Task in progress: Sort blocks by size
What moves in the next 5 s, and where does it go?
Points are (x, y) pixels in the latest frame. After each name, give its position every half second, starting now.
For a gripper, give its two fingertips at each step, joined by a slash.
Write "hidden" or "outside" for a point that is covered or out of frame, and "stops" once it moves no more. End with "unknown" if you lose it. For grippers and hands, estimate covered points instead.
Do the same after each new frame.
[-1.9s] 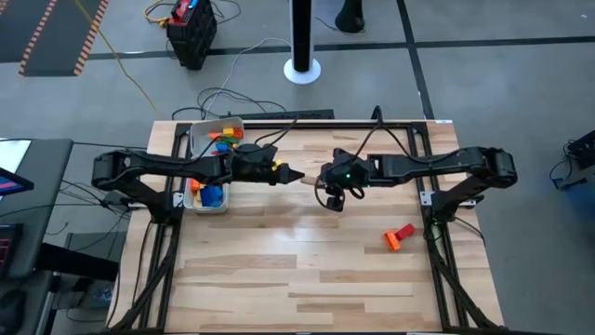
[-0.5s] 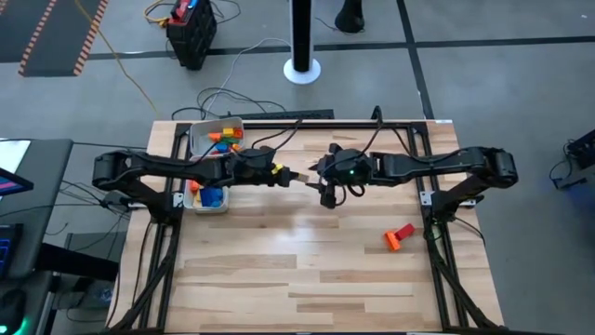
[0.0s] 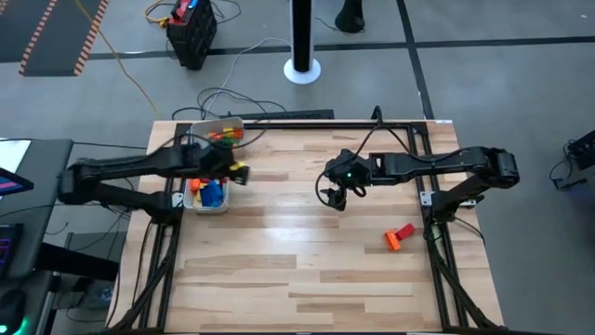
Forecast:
orange block: (391, 240) (391, 240) (391, 240) (391, 240) (391, 240) (372, 230) (350, 214) (346, 216) (350, 218) (340, 212) (308, 194)
robot's left gripper: (241, 168)/(244, 169) (204, 169)/(213, 171) (228, 158)/(240, 163) (239, 166)/(250, 172) (235, 156)/(246, 163) (236, 153)/(246, 162) (237, 155)/(247, 163) (238, 157)/(247, 164) (236, 163)/(246, 169) (245, 172)/(252, 181) (287, 182)/(291, 195)
robot's right gripper: (321, 192)/(326, 174) (324, 197)/(329, 179) (368, 224)/(375, 208) (388, 240)/(398, 226) (390, 259)/(401, 245) (386, 253)/(399, 242) (371, 242)/(380, 231) (348, 217)/(347, 202) (353, 227)/(349, 213) (347, 217)/(346, 211) (309, 202)/(309, 195)

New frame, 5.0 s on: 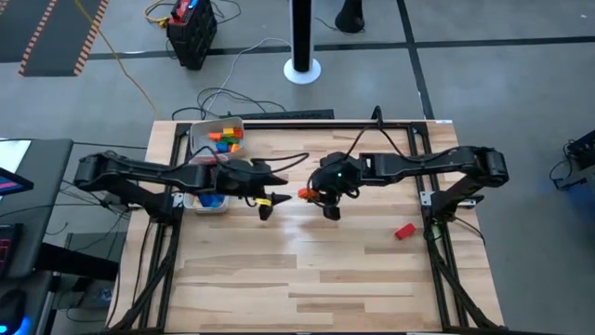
orange block: (308, 194) (305, 193) (299, 194) (288, 194) (239, 181) (210, 172) hidden (213, 172) stops
robot's left gripper: (287, 182)/(291, 195) (302, 181)/(306, 195) (306, 183)/(309, 193) (301, 187)/(303, 192) (232, 166)/(236, 169) (216, 155)/(221, 158) (220, 161)/(226, 164) (220, 148)/(233, 154) (228, 151)/(240, 158) stops
robot's right gripper: (309, 202)/(309, 195) (305, 202)/(305, 196) (302, 203)/(302, 197) (301, 203)/(302, 189) (318, 205)/(321, 188) (313, 203)/(315, 186) (316, 209)/(318, 192) (337, 213)/(339, 195) (401, 230)/(395, 213) (411, 239)/(403, 222) (407, 237)/(401, 219)

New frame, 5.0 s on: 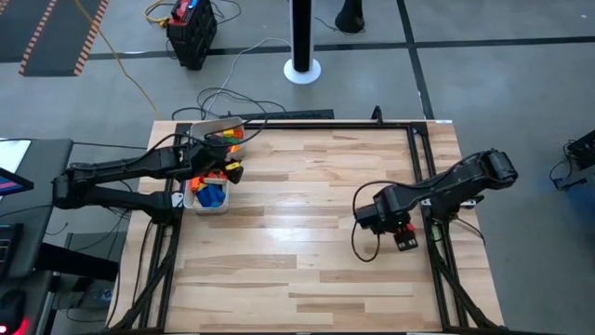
red block: (404, 232) (404, 232) (404, 232) (395, 229) (338, 194) (317, 184) (306, 182) (296, 180) (265, 176) (234, 172) (214, 170)
robot's left gripper: (229, 152)/(241, 159) (228, 151)/(239, 161) (223, 154)/(234, 165) (219, 153)/(230, 162) (242, 168)/(250, 178) (279, 182)/(283, 196) (298, 181)/(303, 195) (306, 176)/(310, 189) (301, 177)/(304, 182) (222, 166)/(227, 170) (202, 173)/(213, 176)
robot's right gripper: (407, 237)/(401, 219) (411, 239)/(404, 222) (406, 242)/(400, 225) (401, 235)/(398, 227) (334, 202)/(334, 193) (300, 189)/(300, 181) (293, 185)/(293, 176) (292, 183)/(293, 174) (295, 183)/(297, 166) (316, 171)/(322, 154) (311, 178)/(316, 162)

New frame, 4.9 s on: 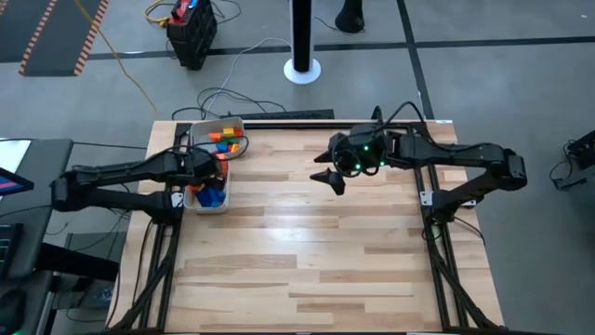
robot's left gripper: (203, 172)/(212, 175) (211, 163)/(222, 168) (229, 180)/(234, 185) (240, 194)/(241, 196) (232, 196)/(232, 196) (230, 196)/(230, 196) (227, 200)/(227, 200) stops
robot's right gripper: (311, 176)/(315, 160) (323, 180)/(327, 163) (353, 178)/(357, 167) (365, 182)/(363, 176) (380, 171)/(378, 168) (374, 178)/(377, 175) stops

